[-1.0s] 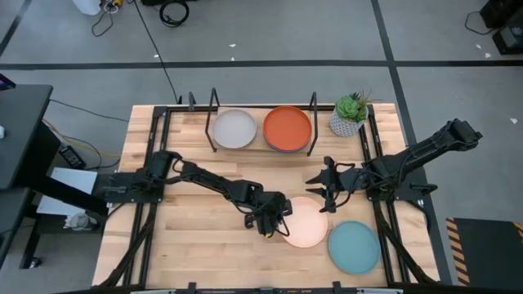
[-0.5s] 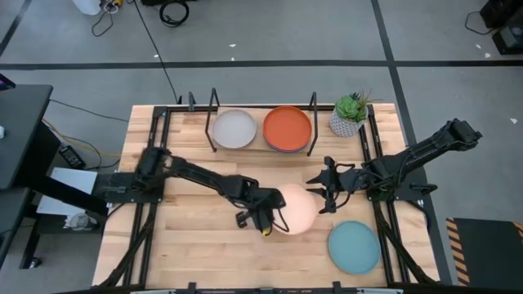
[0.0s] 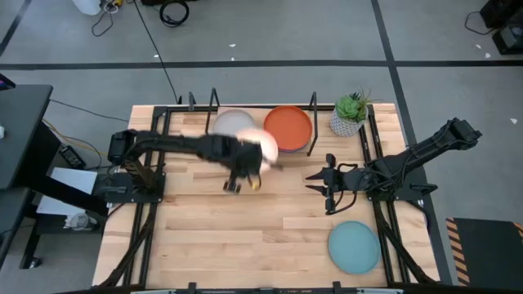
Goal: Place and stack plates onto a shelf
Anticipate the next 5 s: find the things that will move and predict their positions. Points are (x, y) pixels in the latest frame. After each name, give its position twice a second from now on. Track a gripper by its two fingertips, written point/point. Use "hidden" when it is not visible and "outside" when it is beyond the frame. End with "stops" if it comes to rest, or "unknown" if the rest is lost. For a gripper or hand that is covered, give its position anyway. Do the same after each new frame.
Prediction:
pink plate: (253, 150) (243, 138) (234, 127) stops
blue plate: (354, 247) (354, 247) (354, 247) (354, 247) (353, 246) (330, 234) (302, 219) (296, 211) (288, 207) (266, 154) (248, 139)
robot's left gripper: (248, 172)/(248, 172) (243, 144)/(243, 145) (245, 153)/(244, 159) (255, 174)/(252, 180) (255, 173)/(252, 179) (264, 188)/(260, 193) (278, 199)/(274, 202) (284, 205)/(277, 209) (277, 211)/(276, 212) (259, 167)/(258, 169) (238, 138)/(238, 141)
robot's right gripper: (305, 186)/(306, 179) (306, 187)/(306, 181) (308, 202)/(307, 196) (331, 230)/(329, 224) (338, 226)/(336, 221) (323, 210)/(323, 209) (308, 198)/(308, 198) (298, 190)/(298, 189) (296, 188)/(296, 186) (299, 161)/(299, 156) (298, 167)/(298, 162)

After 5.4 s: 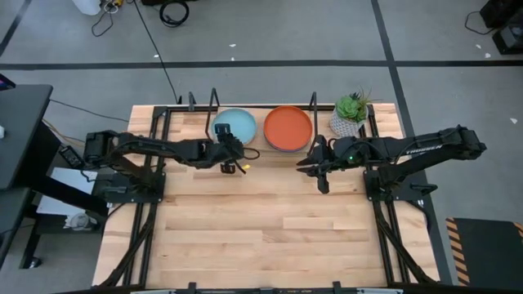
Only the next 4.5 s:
robot's left gripper: (236, 138)/(238, 147) (237, 142)/(238, 149) (233, 138)/(233, 142) (240, 147)/(240, 153) (223, 158)/(224, 164) (207, 162)/(208, 168) (197, 160)/(198, 166) stops
robot's right gripper: (297, 169)/(297, 165) (300, 171)/(300, 167) (302, 169)/(302, 166) (311, 162)/(311, 159) (320, 160)/(320, 157) (324, 156)/(325, 153) stops

